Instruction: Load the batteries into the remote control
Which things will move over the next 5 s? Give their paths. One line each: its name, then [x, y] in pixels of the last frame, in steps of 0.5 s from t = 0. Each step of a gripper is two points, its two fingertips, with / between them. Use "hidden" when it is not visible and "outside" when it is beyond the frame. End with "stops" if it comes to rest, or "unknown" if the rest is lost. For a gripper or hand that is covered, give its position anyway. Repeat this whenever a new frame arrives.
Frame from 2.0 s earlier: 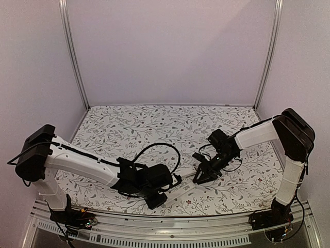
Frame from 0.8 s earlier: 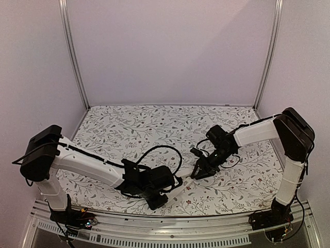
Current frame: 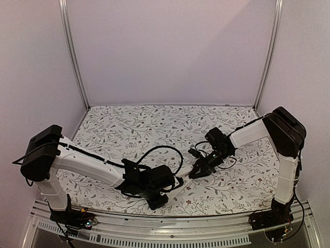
white remote battery cover: [178, 190] [177, 189] [177, 188] [177, 187] [176, 173] [176, 162] [168, 157] [161, 153] [155, 150] [157, 161] [160, 164]
robot's left gripper: [162, 198]/[165, 203] [162, 198]/[165, 203] [162, 198]/[165, 203] [156, 188]/[164, 201] [147, 164]/[162, 178] [161, 168]/[171, 177] [165, 173]/[168, 177] [153, 162]/[156, 166] [145, 161]/[149, 164] [144, 171]/[145, 176] [149, 170]/[149, 175]
robot's right gripper: [190, 178]/[191, 178] [190, 175]/[190, 176] [189, 174]/[189, 174] [191, 172]/[191, 172] [190, 160]/[190, 160] [188, 153]/[188, 153] [189, 151]/[190, 153] [187, 142]/[195, 144] [185, 163]/[193, 162] [187, 179]/[193, 175] [193, 145]/[203, 131]

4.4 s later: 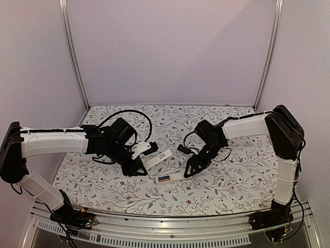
white remote battery cover: [156, 160] [160, 163] [164, 166] [167, 169] [169, 170] [170, 171] [170, 171] [168, 168] [169, 172] stops
robot's left gripper: [144, 169]/[146, 174] [149, 171]/[149, 176] [150, 170]/[149, 176] [155, 172]/[153, 178] [157, 172]/[155, 178] [158, 174]/[156, 179] [157, 174]/[157, 179] [150, 160]/[150, 171] [134, 142]/[147, 153] [140, 166]/[156, 178] [142, 173]/[158, 188]
robot's right gripper: [185, 177]/[191, 174] [194, 153]/[203, 140] [186, 152]/[189, 133] [184, 175]/[184, 159] [184, 178]/[183, 164] [182, 178]/[181, 168] [181, 175]/[181, 168] [182, 170]/[182, 164] [182, 173]/[182, 167] stops

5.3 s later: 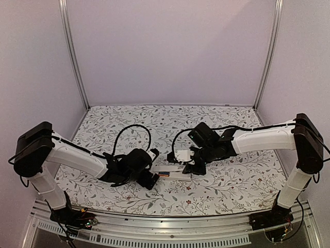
robot's left gripper: [141, 165]/[157, 178] [138, 162]/[154, 172] [142, 161]/[152, 162] [152, 170]/[157, 168] [155, 166]/[158, 164] [157, 163]/[157, 163] [157, 162]/[157, 162] [153, 164]/[153, 164] [152, 167]/[152, 167] [153, 166]/[154, 164] [144, 159]/[152, 156]
robot's right gripper: [184, 172]/[184, 166] [182, 173]/[183, 167] [182, 175]/[183, 170] [181, 177]/[183, 171] [181, 177]/[183, 172] [182, 178]/[183, 172] [181, 183]/[186, 167] [177, 181]/[181, 166] [174, 180]/[177, 168] [175, 179]/[176, 174] [175, 179]/[176, 174]

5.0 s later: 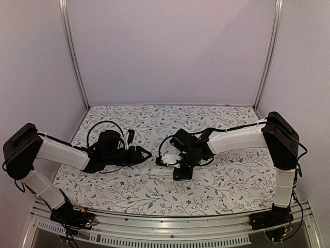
white remote battery cover: [168, 173] [170, 173] [171, 173] [172, 173] [174, 174] [176, 175] stops
robot's left gripper: [144, 158]/[151, 155] [143, 167]/[151, 166] [149, 168]/[155, 168] [154, 169]/[157, 169] [156, 169]/[160, 169] [158, 170]/[161, 171] stops
robot's right gripper: [175, 179]/[176, 174] [176, 181]/[177, 173] [176, 181]/[178, 174] [176, 181]/[178, 174] [177, 180]/[178, 174] [177, 180]/[178, 174] [177, 181]/[180, 171] [178, 178]/[181, 168] [180, 178]/[182, 172] [180, 182]/[182, 173] [181, 182]/[184, 172]

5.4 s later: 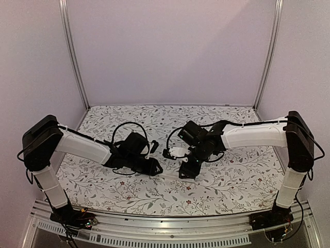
robot's right gripper: [181, 177]/[184, 167] [190, 165]/[199, 160] [192, 172]/[201, 172] [190, 175]/[197, 175] [190, 178]/[196, 178] [190, 178]/[195, 178] stops

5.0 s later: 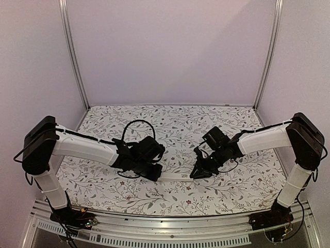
white remote battery cover: [176, 176] [176, 176] [176, 176] [176, 176] [176, 176] [176, 175] [178, 169] [184, 152] [188, 130] [189, 126] [189, 127]
white remote control: [176, 177] [176, 177] [176, 177] [176, 177] [176, 177] [176, 177] [178, 171] [184, 154] [189, 131] [190, 127] [190, 127]
robot's left gripper: [158, 175]/[161, 176] [158, 175]/[160, 176] [155, 163]/[169, 171] [163, 136]/[177, 153] [173, 167]/[175, 180] [172, 174]/[173, 182] [172, 175]/[172, 180] [177, 165]/[178, 170] [186, 128]/[186, 132] stops
robot's right gripper: [190, 177]/[192, 178] [191, 177]/[192, 178] [193, 172]/[201, 176] [209, 137]/[225, 137] [210, 132]/[227, 130] [214, 134]/[229, 132] [217, 134]/[231, 135] [217, 131]/[229, 132] [212, 115]/[215, 109] [196, 117]/[196, 112] [192, 117]/[192, 115]

